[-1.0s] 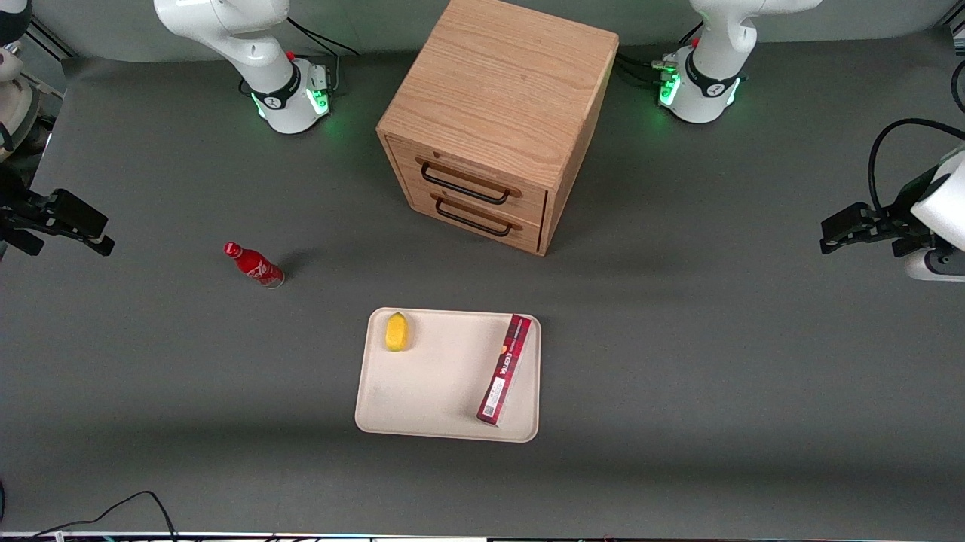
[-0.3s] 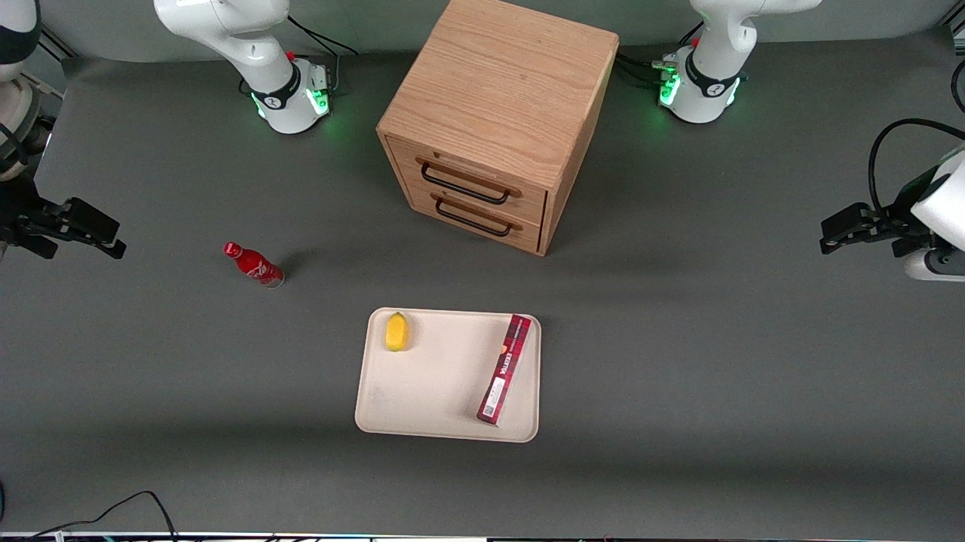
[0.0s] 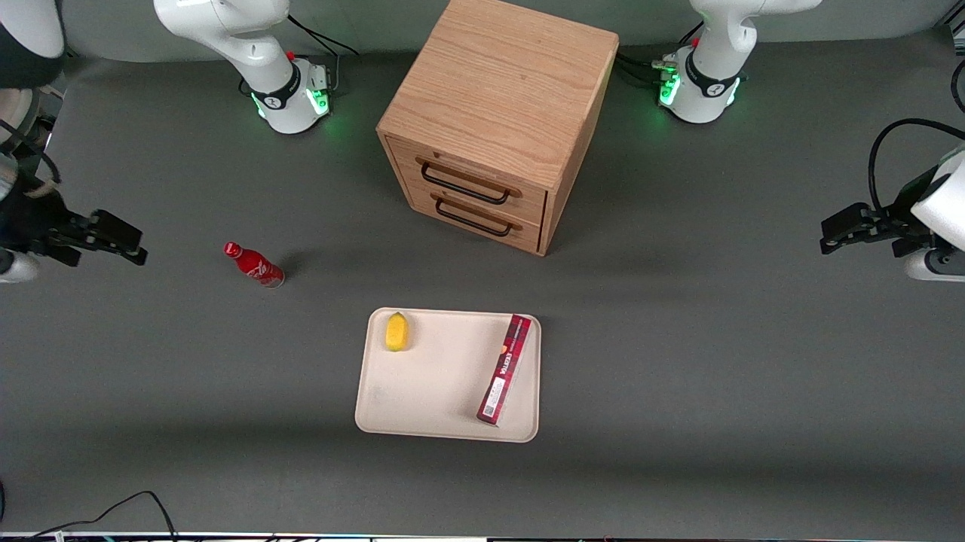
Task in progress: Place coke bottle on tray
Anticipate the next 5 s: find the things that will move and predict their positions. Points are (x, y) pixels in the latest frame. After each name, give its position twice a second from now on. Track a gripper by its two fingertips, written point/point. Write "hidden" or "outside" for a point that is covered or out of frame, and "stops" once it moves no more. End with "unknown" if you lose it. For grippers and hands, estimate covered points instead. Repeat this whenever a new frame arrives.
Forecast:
red coke bottle: (255, 265) (255, 265) (255, 265) (255, 265) (255, 265) (258, 268) (264, 275) (294, 328) (363, 385) (369, 398) (374, 410)
gripper: (86, 263)/(146, 261) (173, 296)/(223, 291) (204, 275)/(247, 270) (207, 256)/(239, 252) (217, 255)/(240, 252) (232, 254)/(248, 252) (239, 262)/(253, 260) (266, 314)/(283, 312) (343, 374)/(359, 374) (353, 389)/(374, 390) (299, 375)/(350, 376)

